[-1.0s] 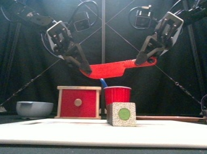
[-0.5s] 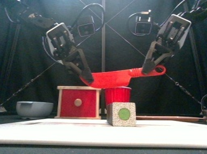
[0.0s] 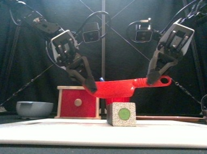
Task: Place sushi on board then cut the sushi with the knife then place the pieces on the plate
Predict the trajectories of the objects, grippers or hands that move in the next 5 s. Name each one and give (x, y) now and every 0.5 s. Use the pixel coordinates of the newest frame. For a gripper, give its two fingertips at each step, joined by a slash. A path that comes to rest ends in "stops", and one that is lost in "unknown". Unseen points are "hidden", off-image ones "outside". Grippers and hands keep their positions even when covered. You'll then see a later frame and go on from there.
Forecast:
red plastic knife: (125, 87) (126, 92) (127, 94) (127, 97) (129, 108) (127, 110) (128, 112) (127, 103) (127, 93) (128, 94) (129, 96)
robot's left gripper: (88, 88)/(86, 86) (87, 91)/(86, 90) (87, 93)/(86, 91) (87, 96)/(86, 95) (85, 106)/(84, 105) (86, 108)/(85, 107) (86, 112)/(85, 112) (87, 101)/(86, 101) (88, 91)/(86, 90) (87, 91)/(86, 90) (87, 95)/(85, 94)
robot's right gripper: (145, 79)/(145, 80) (147, 84)/(146, 85) (148, 89)/(148, 89) (149, 91)/(149, 92) (153, 103)/(152, 104) (151, 106)/(151, 106) (151, 108)/(151, 108) (150, 102)/(150, 102) (149, 89)/(148, 89) (150, 88)/(149, 89) (151, 91)/(151, 92)

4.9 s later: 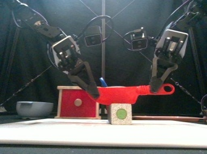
red plastic knife: (129, 94) (129, 102) (130, 110) (130, 105) (129, 94) (130, 88) (131, 92) (131, 99) (133, 110) (134, 98) (135, 90)
robot's left gripper: (87, 94)/(85, 93) (85, 101)/(84, 100) (82, 111)/(81, 110) (81, 109)/(80, 108) (84, 88)/(83, 86) (83, 88)/(81, 85) (82, 91)/(81, 89) (81, 99)/(79, 97) (77, 110)/(76, 109) (76, 108)/(74, 106) (79, 83)/(74, 74)
robot's right gripper: (151, 90)/(151, 91) (152, 96)/(152, 97) (158, 108)/(158, 108) (158, 104)/(158, 105) (151, 83)/(150, 84) (155, 81)/(155, 82) (158, 87)/(157, 88) (160, 93)/(160, 94) (169, 105)/(168, 106) (172, 102)/(172, 102) (169, 78)/(168, 80)

